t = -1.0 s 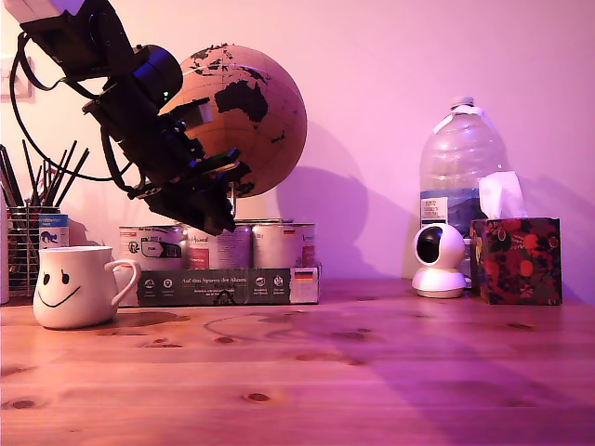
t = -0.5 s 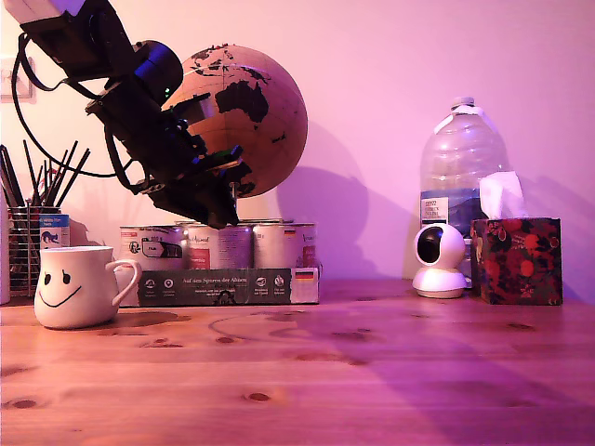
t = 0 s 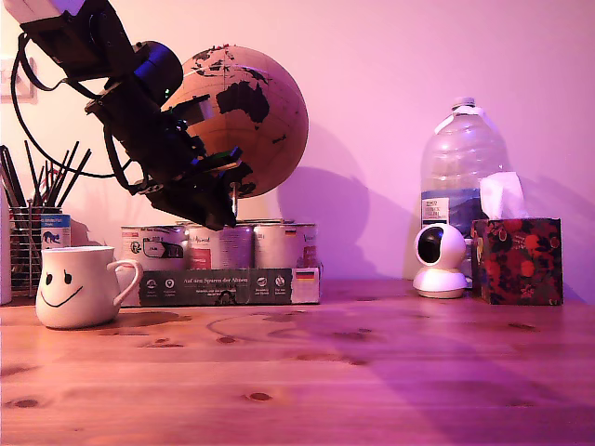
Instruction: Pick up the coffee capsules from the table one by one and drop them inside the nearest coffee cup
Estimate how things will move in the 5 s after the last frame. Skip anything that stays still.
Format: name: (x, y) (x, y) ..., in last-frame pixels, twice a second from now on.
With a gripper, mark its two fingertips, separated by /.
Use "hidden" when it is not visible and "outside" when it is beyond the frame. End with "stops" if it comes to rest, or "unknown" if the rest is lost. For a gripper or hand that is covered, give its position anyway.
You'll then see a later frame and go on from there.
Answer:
dark coffee capsule: (220, 219) (212, 202) (154, 199) (93, 197) (55, 204) (61, 216) (68, 224) (71, 231) hidden hidden hidden
gripper: (222, 228)/(235, 225) (212, 218)/(226, 215) (122, 192)/(137, 189) (71, 198)/(88, 195) (49, 212)/(68, 210) (55, 211)/(73, 209) (58, 235)/(75, 235) (64, 240)/(81, 240) (77, 239)/(94, 238) (76, 239)/(125, 237) (86, 190)/(108, 188)

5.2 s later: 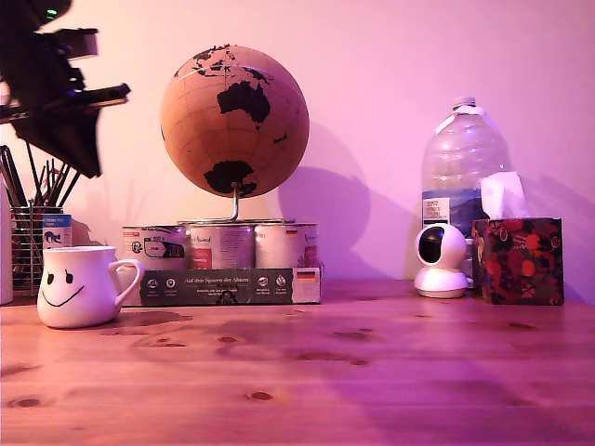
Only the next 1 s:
gripper: (95, 176)/(99, 175) (55, 130)/(55, 129) outside

